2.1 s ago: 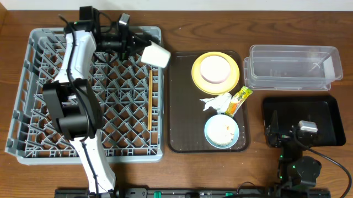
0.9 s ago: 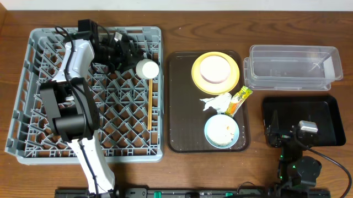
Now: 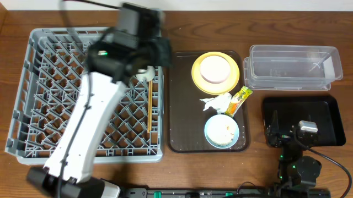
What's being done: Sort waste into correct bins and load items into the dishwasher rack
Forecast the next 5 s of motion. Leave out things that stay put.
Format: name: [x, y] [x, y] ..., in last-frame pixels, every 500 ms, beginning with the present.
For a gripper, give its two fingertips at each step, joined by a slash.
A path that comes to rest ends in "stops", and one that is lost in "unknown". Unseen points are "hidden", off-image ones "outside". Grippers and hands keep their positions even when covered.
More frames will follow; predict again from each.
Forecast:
pale pink bowl: [215, 69] [215, 69] [215, 69] [214, 69] [210, 70] [192, 66] [168, 72] [145, 85] [142, 87] [141, 87] [143, 85]
left gripper: [160, 55]/[157, 66] [219, 66]/[213, 75] [231, 76]/[223, 73] [228, 75]/[223, 72] [224, 76]/[221, 74] [206, 69]/[203, 67] [176, 69]/[173, 69] [143, 76]/[141, 78] [138, 76]/[136, 79] [137, 75]/[135, 78] [140, 72]/[138, 75]

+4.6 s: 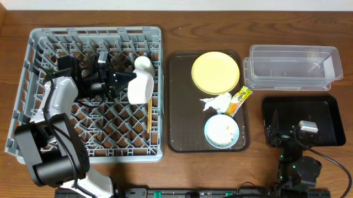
pale pink bowl: [141, 87] [143, 85] [146, 82] [148, 81] [150, 81] [150, 81] [148, 83] [145, 87] [141, 92] stops
left gripper: [137, 75]/[135, 78] [140, 72]/[138, 75] [143, 69]/[141, 72] [147, 66]/[145, 70] [151, 67]/[148, 70] [149, 66]/[146, 69] [145, 67]/[143, 71] [140, 70]/[138, 74] [129, 53]/[126, 66] [141, 72]/[139, 82] [178, 113]/[180, 125]

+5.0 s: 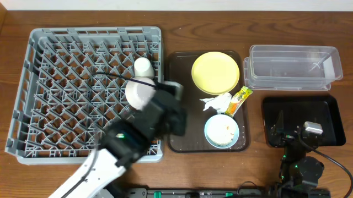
yellow plate: [216, 73] [216, 73] [216, 73] [216, 73] [216, 73] [216, 73] [216, 73] [213, 75] [210, 80] [178, 54] [133, 18]
crumpled white napkin: [217, 103] [217, 103] [217, 103] [217, 103] [217, 103] [217, 103] [217, 103] [217, 104] [217, 109] [217, 113] [217, 113]
yellow snack wrapper: [238, 101] [238, 101] [238, 101] [238, 101] [238, 101] [238, 101] [238, 101] [238, 101] [239, 106] [239, 109] [239, 109]
left gripper: [178, 113]/[180, 125] [187, 111]/[194, 124] [194, 110]/[205, 122] [194, 108]/[205, 120] [190, 94]/[201, 103] [188, 72]/[200, 79] [194, 65]/[205, 72] [195, 70]/[202, 76] [196, 71]/[200, 75] [169, 53]/[173, 56] [129, 30]/[133, 32]

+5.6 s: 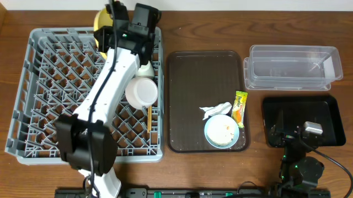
yellow plate: [108, 33] [114, 43] [128, 49] [134, 51] stops
left gripper: [104, 35]/[108, 37] [108, 42]/[113, 44] [133, 45]/[135, 53] [150, 57]/[155, 65] [170, 82]/[180, 90] [182, 104]/[193, 113] [138, 94]/[148, 109] [95, 83]/[107, 101] [91, 84]/[103, 101] stops

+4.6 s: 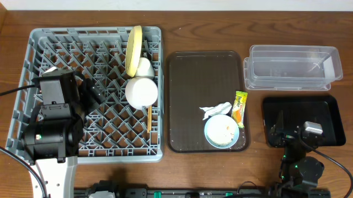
right gripper: [281, 111]/[315, 116] [278, 111]/[312, 115] [274, 111]/[308, 114] [272, 111]/[306, 113] [267, 111]/[300, 113] [261, 109]/[289, 108] [255, 104]/[275, 101] [240, 121]/[252, 113] [217, 134]/[226, 123] [202, 135]/[212, 127] [204, 136]/[213, 130]

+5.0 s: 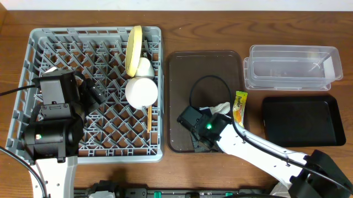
light blue bowl: hidden hidden hidden [266, 122] [282, 119] [302, 114] [306, 112] [301, 114] [295, 115] stops
rice food scraps: hidden hidden hidden hidden hidden [302, 120] [305, 122] [298, 129] [292, 134] stops
right gripper: [204, 136]/[213, 130] [208, 134]/[212, 131] [226, 128]/[230, 125] [244, 122]/[248, 120] [270, 115]/[273, 113] [295, 109]/[297, 106] [302, 107]/[305, 105] [299, 112]/[302, 110] [295, 114]/[298, 112] stops

